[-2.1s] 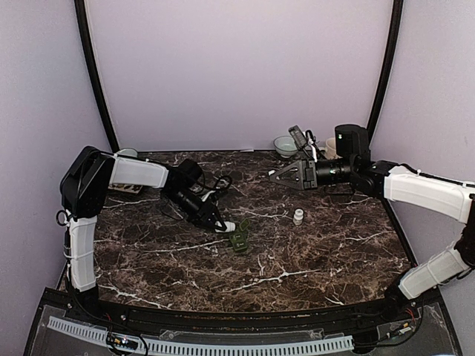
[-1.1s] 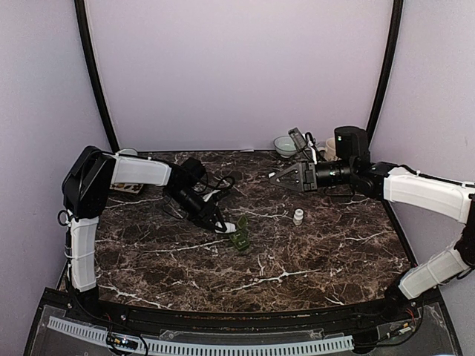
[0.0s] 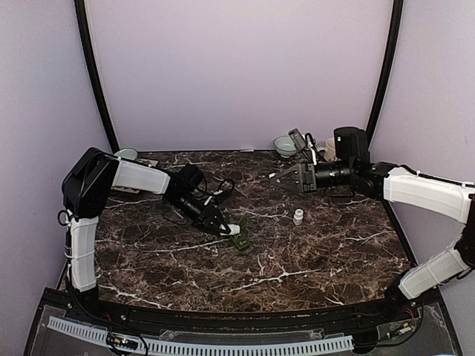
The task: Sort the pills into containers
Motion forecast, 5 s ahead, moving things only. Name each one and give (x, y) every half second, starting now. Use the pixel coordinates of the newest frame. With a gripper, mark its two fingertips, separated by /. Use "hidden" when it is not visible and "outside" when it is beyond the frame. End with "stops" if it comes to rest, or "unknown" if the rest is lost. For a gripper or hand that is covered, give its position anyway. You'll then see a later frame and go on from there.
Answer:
white pill bottle: (230, 230) (227, 227) (229, 220) (231, 205) (231, 191) (231, 182) (234, 184) (237, 183) (239, 182) (238, 181) (238, 178)
white bottle cap: (272, 177) (271, 177) (269, 180) (266, 181) (262, 175) (260, 170) (257, 171) (254, 174) (253, 174) (251, 173) (251, 170)
robot's left gripper: (225, 233)/(228, 232) (222, 233)/(225, 231) (225, 227)/(226, 224) (228, 212)/(228, 209) (230, 197)/(228, 193) (230, 192)/(227, 186) (233, 194)/(229, 188) (238, 192)/(234, 186) (239, 190)/(236, 184) (240, 189)/(236, 184) (240, 186)/(236, 180)
robot's right gripper: (272, 181)/(273, 181) (270, 181)/(272, 181) (267, 185)/(269, 185) (264, 187)/(266, 187) (260, 179)/(262, 179) (259, 173)/(261, 173) (255, 177)/(257, 177) (253, 179)/(255, 178) (251, 178)/(253, 177) (249, 177)/(251, 177) (248, 174)/(250, 174)

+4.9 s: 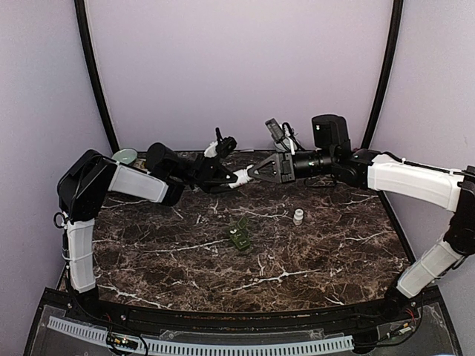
white pill bottle: (238, 178) (239, 174) (240, 171) (240, 166) (243, 162) (247, 148) (247, 149) (247, 157) (247, 160) (249, 156) (255, 152)
white bottle cap: (251, 171) (252, 168) (252, 164) (252, 159) (253, 155) (255, 141) (254, 141) (253, 149) (253, 152) (256, 148) (261, 144)
robot's left gripper: (240, 187)/(236, 181) (241, 184)/(237, 178) (242, 179)/(238, 174) (243, 174)/(238, 169) (246, 170)/(241, 166) (251, 154)/(248, 152) (254, 157)/(253, 157) (248, 163)/(252, 168) (244, 163)/(251, 171) (249, 157)/(257, 166) (252, 156)/(260, 165)
robot's right gripper: (248, 174)/(250, 174) (249, 173)/(251, 173) (250, 168)/(251, 168) (249, 163)/(250, 163) (250, 159)/(251, 160) (250, 143)/(252, 145) (249, 139)/(252, 142) (247, 148)/(251, 152) (246, 153)/(251, 157) stops

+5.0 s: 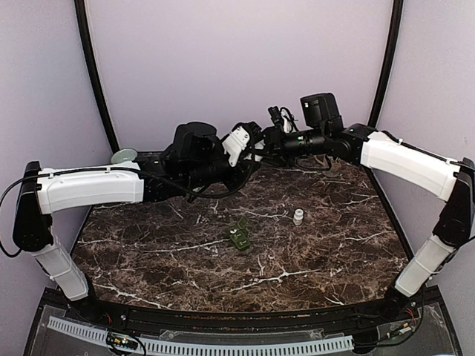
white pill bottle: (256, 152) (258, 153) (260, 159) (272, 172) (296, 189) (306, 198) (311, 206) (313, 210) stops
white bottle cap: (261, 144) (263, 144) (264, 150) (275, 163) (298, 181) (308, 191) (313, 199) (315, 203) stops
robot's left gripper: (252, 156)/(260, 165) (252, 157)/(261, 165) (247, 148)/(266, 167) (235, 143)/(257, 162) (223, 161)/(244, 179) (217, 168)/(238, 184) (213, 172)/(235, 187) (211, 172)/(233, 187) (210, 174)/(232, 189) stops
robot's right gripper: (244, 151)/(251, 157) (247, 152)/(253, 156) (250, 159)/(257, 163) (258, 163)/(266, 165) (289, 184)/(297, 184) (306, 192)/(315, 192) (307, 198)/(316, 198) (309, 204)/(317, 204) (310, 207)/(318, 207) (309, 208)/(320, 208) (308, 208)/(322, 208)

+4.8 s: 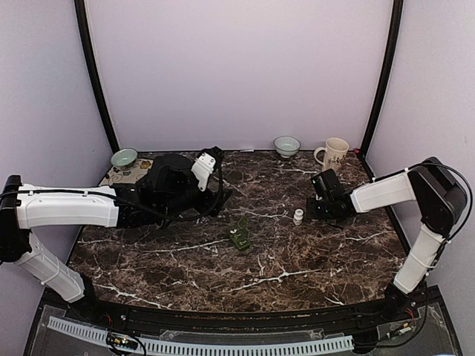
robot's left gripper: (208, 176)/(230, 191) (207, 177)/(229, 191) (198, 188)/(219, 198) (205, 210)/(220, 212) (221, 230)/(224, 229) (221, 241)/(222, 241) (226, 246)/(227, 246) (229, 245)/(230, 245) (231, 242)/(232, 242) (232, 237)/(232, 236) (232, 237)/(233, 236)
robot's right gripper: (308, 208)/(322, 208) (309, 204)/(323, 204) (310, 187)/(324, 188) (286, 168)/(299, 168) (273, 188)/(276, 188) (263, 197)/(264, 197) (260, 220)/(261, 220) (256, 231)/(256, 231) (252, 234)/(252, 234) (250, 238)/(251, 238) (248, 240)/(249, 240)

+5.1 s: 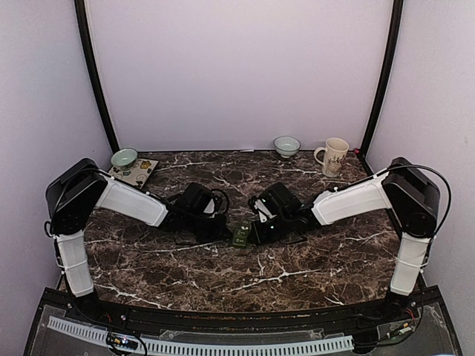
robot's left gripper: (230, 235)/(231, 235) (225, 216)/(228, 215) (238, 227)/(240, 227) (238, 234)/(239, 234) (238, 239)/(239, 239) stops
robot's right gripper: (249, 240)/(250, 239) (254, 237)/(260, 236) (259, 232)/(264, 231) (261, 230)/(266, 229) (260, 226)/(265, 226) (259, 226)/(263, 226) (256, 224)/(260, 224) (251, 221)/(255, 221) (246, 221)/(250, 221) (242, 223)/(250, 222) (241, 226)/(251, 225)

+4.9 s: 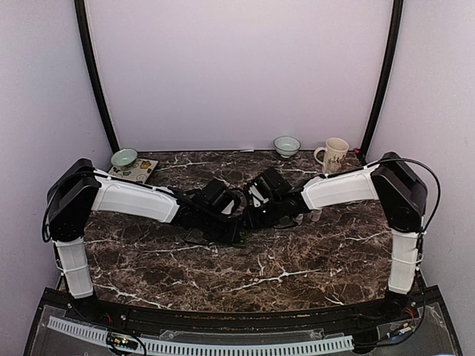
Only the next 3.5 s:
robot's left gripper: (238, 239)/(239, 240) (238, 239)/(239, 239) (240, 239)/(240, 239) (240, 238)/(241, 238) (234, 233)/(243, 233) (227, 210)/(242, 211) (169, 160)/(196, 161) (147, 169)/(174, 169)
robot's right gripper: (241, 225)/(251, 224) (239, 226)/(249, 225) (236, 225)/(245, 225) (236, 224)/(243, 225) (240, 220)/(253, 222) (241, 198)/(255, 199) (297, 153)/(316, 154) (341, 165)/(371, 171)

